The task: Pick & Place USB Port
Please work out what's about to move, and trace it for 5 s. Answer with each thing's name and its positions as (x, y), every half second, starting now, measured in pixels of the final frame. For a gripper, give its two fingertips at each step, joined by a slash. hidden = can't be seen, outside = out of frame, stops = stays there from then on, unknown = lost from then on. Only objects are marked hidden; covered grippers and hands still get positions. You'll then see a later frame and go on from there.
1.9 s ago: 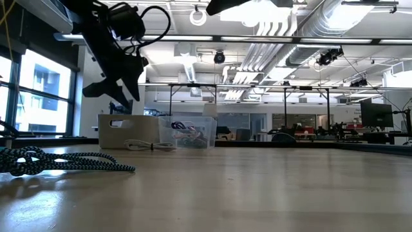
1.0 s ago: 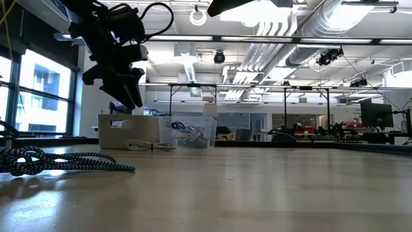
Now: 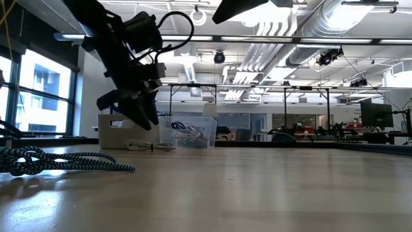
white coiled USB cable: (149, 146) (149, 146) (149, 146) (149, 146) (149, 134) (148, 122) (142, 64) (127, 86) (128, 100) hidden hidden
robot's left gripper: (156, 122)/(149, 127) (155, 135)/(148, 141) (159, 135)/(152, 141) (159, 144)/(152, 150) (158, 145)/(157, 147) (157, 132)/(157, 132) (152, 52)/(151, 52) (129, 89)/(128, 90) (138, 96)/(136, 97) (139, 94)/(134, 98) (124, 102)/(116, 103)
robot's right gripper: (215, 21)/(221, 18) (218, 25)/(223, 22) (218, 25)/(223, 22) (218, 25)/(223, 22) (218, 26)/(224, 23) (219, 26)/(224, 24) (222, 30)/(227, 28) (225, 34)/(230, 32) stops

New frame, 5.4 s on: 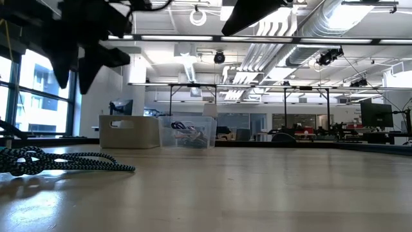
robot's left gripper: (84, 94)/(67, 89) (68, 56)/(40, 44) (37, 113)/outside (58, 113)/(18, 116) (40, 114)/outside (38, 112)/(4, 105) (64, 133)/(45, 131) (37, 158)/(11, 157) (48, 146)/(24, 141) (84, 80)/(67, 69) (73, 91)/(60, 76)
robot's right gripper: (225, 35)/(230, 33) (225, 34)/(229, 32) (225, 33)/(229, 35) (223, 23)/(227, 26) (223, 22)/(227, 26) (223, 21)/(226, 25) (232, 11)/(233, 17) (235, 12)/(236, 17) (236, 13)/(237, 17) (266, 25)/(266, 28) (289, 5)/(285, 9)

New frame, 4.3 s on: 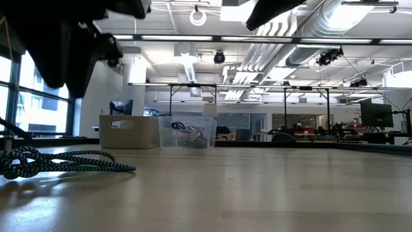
robot's left gripper: (76, 100)/(57, 92) (66, 83)/(52, 70) (53, 121)/(39, 114) (52, 133)/(39, 130) (65, 131)/(46, 124) (54, 133)/(33, 127) (46, 134)/(22, 128) (65, 132)/(45, 124) (92, 130)/(78, 122) (81, 132)/(65, 127) (56, 135)/(40, 131)
robot's right gripper: (248, 25)/(248, 27) (279, 11)/(277, 14) outside/(297, 3) outside outside outside outside outside outside outside outside

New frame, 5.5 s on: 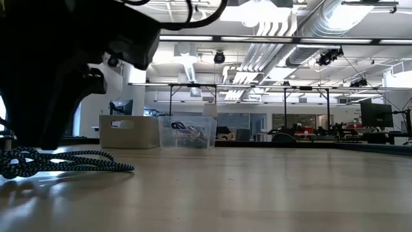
teal and black braided cable: (54, 162) (70, 110) (87, 58) (103, 6) (105, 5) (119, 3) (132, 2) (148, 3) (165, 5) (172, 10) (178, 14)
robot's left gripper: (45, 148)/(27, 145) (9, 183)/outside (21, 169)/(18, 169) (127, 12)/(127, 12) outside outside outside outside outside outside outside
robot's right gripper: outside outside outside outside outside outside outside outside outside (158, 9)/(158, 9) (168, 20)/(169, 20)

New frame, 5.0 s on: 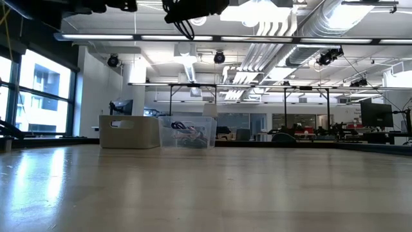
teal and black braided cable: (178, 14) (184, 35) (188, 64) (185, 93) (188, 125) stops
robot's left gripper: outside (127, 13)/(123, 12) (128, 34)/(124, 34) (128, 36)/(124, 36) (127, 38)/(123, 38) (122, 32)/(120, 34) (111, 31)/(111, 31) outside (91, 1)/(91, 1) (94, 7)/(94, 7) (95, 6)/(95, 6)
robot's right gripper: (168, 20)/(169, 20) (178, 39)/(179, 39) (187, 75)/(188, 75) (184, 94)/(187, 94) (178, 88)/(186, 90) (200, 31)/(205, 36) (243, 18)/(243, 18) (277, 2)/(277, 2) outside (336, 1)/(336, 1) (322, 33)/(322, 33)

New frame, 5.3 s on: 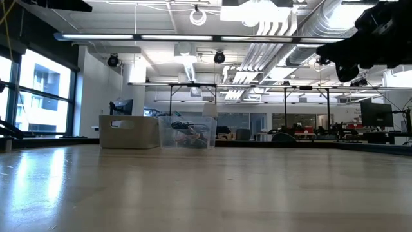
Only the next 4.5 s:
robot's left gripper: (94, 10)/(94, 10) (94, 10)/(94, 10) (101, 20)/(101, 20) (115, 23)/(115, 23) (121, 54)/(121, 54) (118, 60)/(118, 60) (111, 52)/(111, 52) (110, 53)/(110, 53) stops
robot's right gripper: (317, 51)/(317, 51) (317, 64)/(317, 64) (317, 67)/(317, 67) stops

